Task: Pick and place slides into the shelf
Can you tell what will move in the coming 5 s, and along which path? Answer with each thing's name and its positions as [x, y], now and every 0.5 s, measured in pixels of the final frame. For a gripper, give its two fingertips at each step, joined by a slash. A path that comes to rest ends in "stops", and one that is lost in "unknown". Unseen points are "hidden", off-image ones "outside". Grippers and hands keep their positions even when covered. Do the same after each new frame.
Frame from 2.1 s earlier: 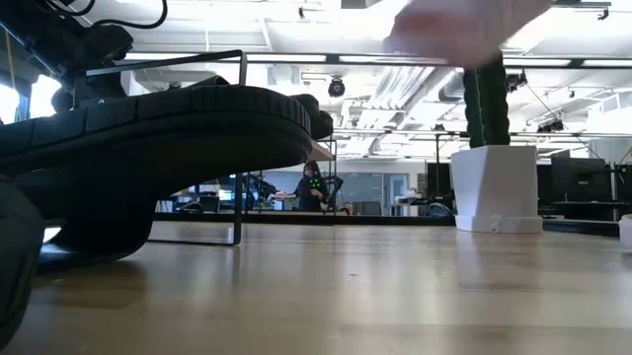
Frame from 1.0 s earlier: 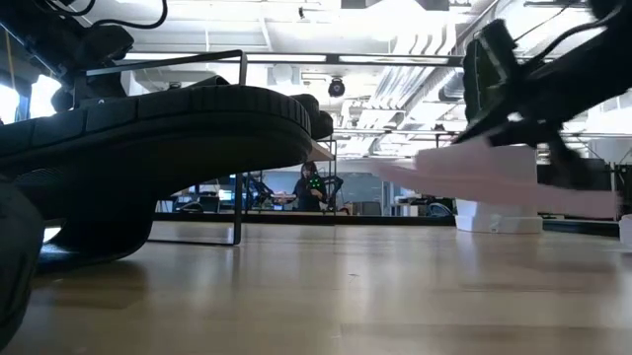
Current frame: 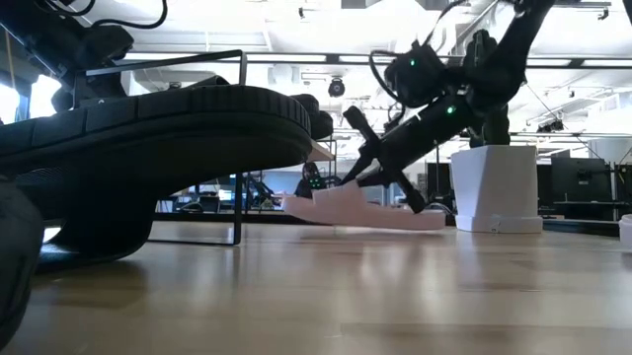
pink slide sandal: [361, 208] [351, 196] [329, 204] [339, 209] [340, 209] [340, 209] [340, 209] [341, 210] stops
robot's left gripper: [134, 110]/[134, 110] [134, 110]/[134, 110] [134, 110]/[134, 110] [136, 109]/[136, 109] [146, 99]/[146, 99] [155, 114]/[155, 114] [172, 129]/[172, 129] stops
robot's right gripper: [338, 188]/[338, 188] [330, 175]/[330, 175] [311, 186]/[311, 186] [320, 191]/[320, 191] [322, 191]/[322, 191] [322, 190]/[322, 190] [322, 190]/[322, 190] [321, 187]/[325, 193] [321, 187]/[330, 200] [329, 184]/[339, 195] [350, 162]/[361, 167]

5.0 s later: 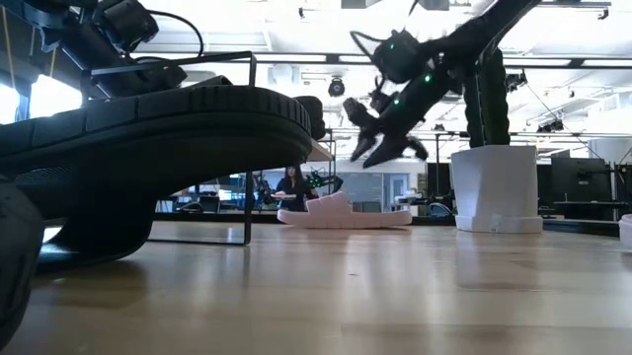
pink slide sandal: [343, 214] [343, 214] [343, 214] [343, 214] [343, 214] [343, 214] [340, 214] [325, 214] stops
robot's right gripper: [350, 162]/[361, 167] [393, 169]/[394, 169] [401, 192]/[401, 192] [398, 194]/[398, 194] [408, 190]/[408, 190] [415, 201]/[415, 201] [410, 210]/[410, 210] [392, 209]/[392, 209] [384, 208]/[384, 208] [407, 199]/[407, 199] [396, 210]/[396, 210]

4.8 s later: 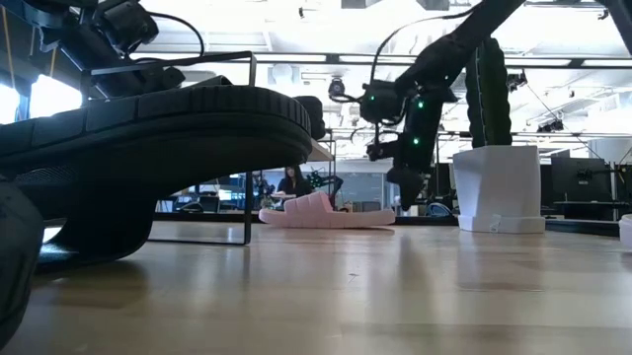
pink slide sandal: [325, 214] [317, 213] [317, 213] [317, 213] [317, 213] [309, 213] [298, 213] stops
robot's right gripper: [404, 211]/[404, 211] [382, 209]/[382, 209] [360, 211]/[360, 211] [366, 199]/[366, 199] [389, 204]/[389, 204] [384, 216]/[384, 216] [362, 210]/[362, 210] [368, 212]/[368, 212] [390, 163]/[390, 163] [448, 68]/[448, 68] [585, 37]/[585, 37]

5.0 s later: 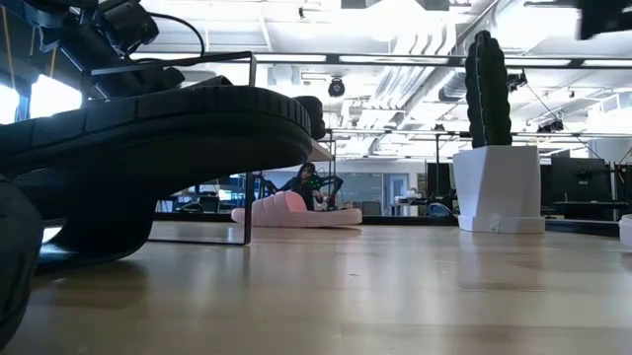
pink slide sandal: [628, 230] [628, 230] [628, 230] [628, 230] [628, 230] [629, 229] [630, 228] hidden [553, 65] hidden [392, 38]
robot's right gripper: [585, 37]/[585, 37] outside outside outside outside outside outside outside outside outside outside

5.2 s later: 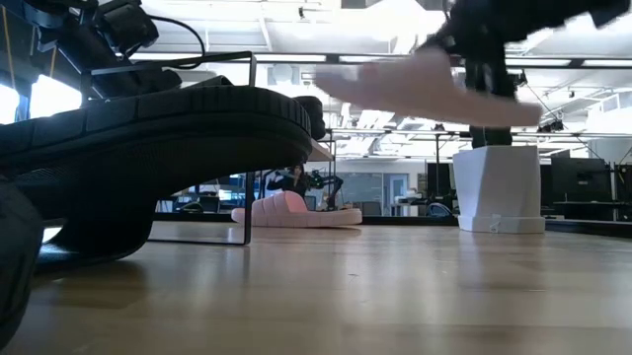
pink slide sandal: [425, 94] [422, 185] [363, 207] [354, 210] [344, 213] [334, 216] [334, 216] [334, 216] [332, 216] [330, 216] [327, 216]
robot's right gripper: [415, 51]/[415, 51] [398, 152]/[398, 152] [344, 179]/[344, 179] [318, 193]/[318, 193] [317, 192]/[317, 192] [316, 189]/[321, 196] [314, 178]/[324, 191] [367, 147]/[376, 157] [439, 172]/[439, 172] [427, 207]/[427, 207] [410, 223]/[410, 223]

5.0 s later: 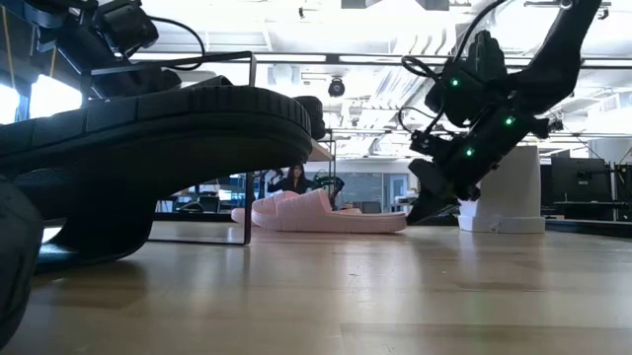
pink slide sandal: [327, 216] [307, 215] [286, 214] [275, 214] stops
black slide sandal: [123, 163] [123, 163] [123, 163] [123, 163] [123, 163] [123, 163] [123, 163] [120, 165] [106, 173] [102, 166] [100, 163]
robot's right gripper: [408, 223]/[408, 223] [367, 226]/[367, 226] [351, 222]/[351, 222] [364, 221]/[364, 221] [397, 125]/[397, 125] [437, 3]/[430, 8] outside [339, 171]/[307, 120] [307, 158]/[288, 105] [286, 163]/[269, 115] [254, 163]/[239, 118]

